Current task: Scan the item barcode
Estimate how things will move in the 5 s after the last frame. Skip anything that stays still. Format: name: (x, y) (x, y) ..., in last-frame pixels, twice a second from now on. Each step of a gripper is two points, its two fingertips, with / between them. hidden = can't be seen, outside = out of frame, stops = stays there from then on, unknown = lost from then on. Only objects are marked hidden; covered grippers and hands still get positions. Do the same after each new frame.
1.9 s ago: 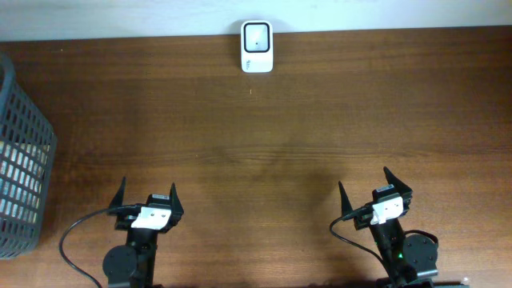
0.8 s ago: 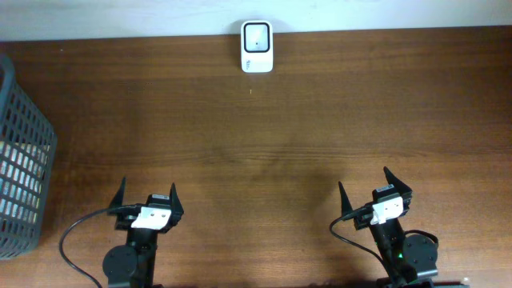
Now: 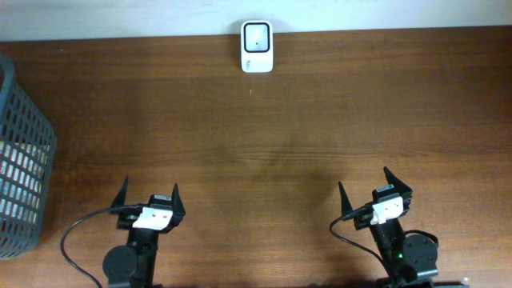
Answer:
pale yellow snack bag: hidden hidden hidden hidden hidden hidden hidden hidden hidden (78, 59) (226, 121)
robot's left gripper: (127, 178)/(172, 186) (117, 153)/(167, 164) (126, 75)/(171, 92) outside outside outside/(4, 171) outside (12, 176)/(23, 168) outside (82, 53)/(82, 53) (251, 117)/(251, 117)

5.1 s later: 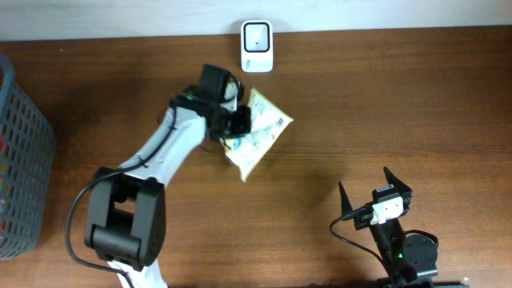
pale yellow snack bag: (256, 134) (267, 144) stops
orange spaghetti packet: hidden hidden hidden hidden hidden hidden hidden (42, 80) (188, 146) (213, 157) (213, 157)
robot's left gripper: (249, 128)/(249, 128) (246, 126)/(278, 114) outside outside outside/(13, 168) outside outside outside (186, 137)/(193, 136) (186, 136)/(218, 131) outside

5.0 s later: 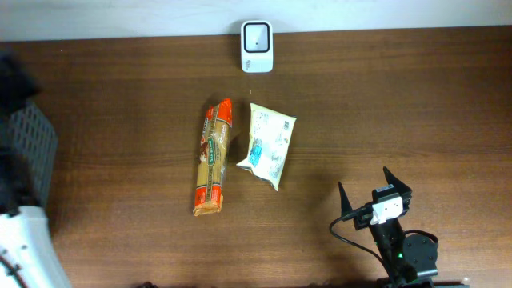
small teal tissue pack: hidden hidden hidden hidden hidden hidden (63, 77) (180, 156) (188, 157) stops
robot's left gripper: outside outside outside outside outside outside (110, 85)/(110, 85) (168, 157)/(192, 154) outside/(32, 32) outside outside/(8, 176)

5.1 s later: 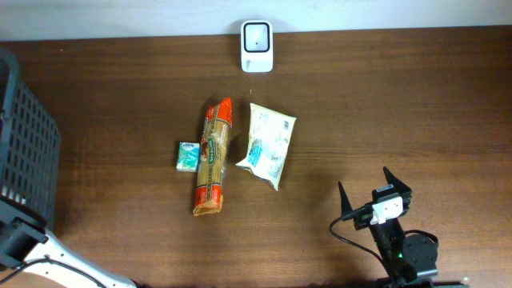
orange spaghetti packet: (213, 157) (213, 157) (213, 157) (213, 157) (237, 158) stops
small teal tissue pack: (188, 157) (188, 157) (188, 157) (188, 157) (213, 155) stops
white tube with gold cap: hidden hidden (127, 98) (162, 145) (195, 151) stops
robot's left gripper: outside outside (78, 68)/(80, 67) (165, 148)/(167, 148) (190, 150)/(208, 150) (129, 124)/(168, 116) (69, 120)/(123, 111) (65, 132)/(108, 124) (71, 128)/(113, 121) stops
robot's right gripper: (341, 182)/(382, 168) (341, 182)/(382, 168) (341, 182)/(382, 168) (341, 182)/(382, 168) (341, 182)/(382, 168) (341, 182)/(382, 168) (341, 182)/(382, 168) (341, 182)/(382, 168) (341, 182)/(382, 168) (332, 191)/(372, 164) (286, 149)/(311, 127)

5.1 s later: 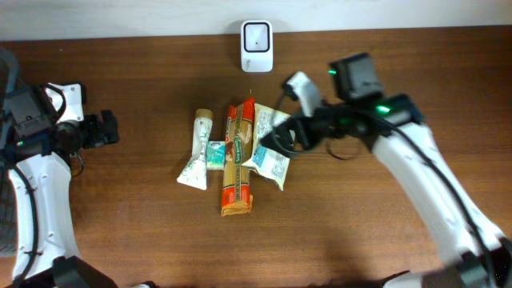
pale yellow snack bag: (273, 145) (273, 145) (288, 147) (303, 140) (301, 140) (293, 141) (296, 141) (298, 128) (304, 75) (301, 40) (289, 30)
robot's right gripper: (256, 140)/(278, 122) (217, 154)/(235, 148) (255, 171)/(275, 168) (306, 152)/(332, 152) (318, 130)/(348, 137) (303, 134)/(312, 137) (308, 143)/(308, 143) (318, 112)/(318, 112) (334, 83)/(334, 83) (293, 8)/(293, 7) (269, 6)/(269, 6)

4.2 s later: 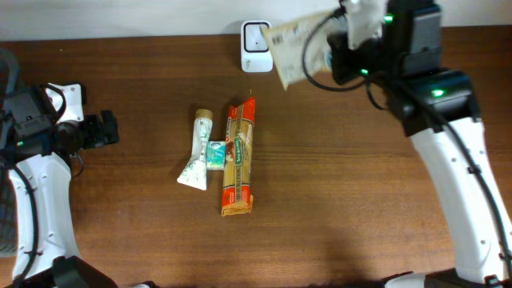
pale yellow snack bag: (308, 46) (296, 36) (284, 26) (272, 16) (266, 18) (271, 23) (355, 104) (377, 133) (393, 145) (403, 146) (409, 146)
robot's right gripper: (328, 30)/(328, 30) (284, 2)/(284, 2) (264, 11)/(264, 11) (260, 15)/(260, 15) (256, 16)/(256, 16) (265, 17)/(265, 17) (374, 90)/(375, 90) (401, 129)/(401, 129) (409, 125)/(440, 139) (389, 92)/(424, 103) (274, 116)/(296, 116)

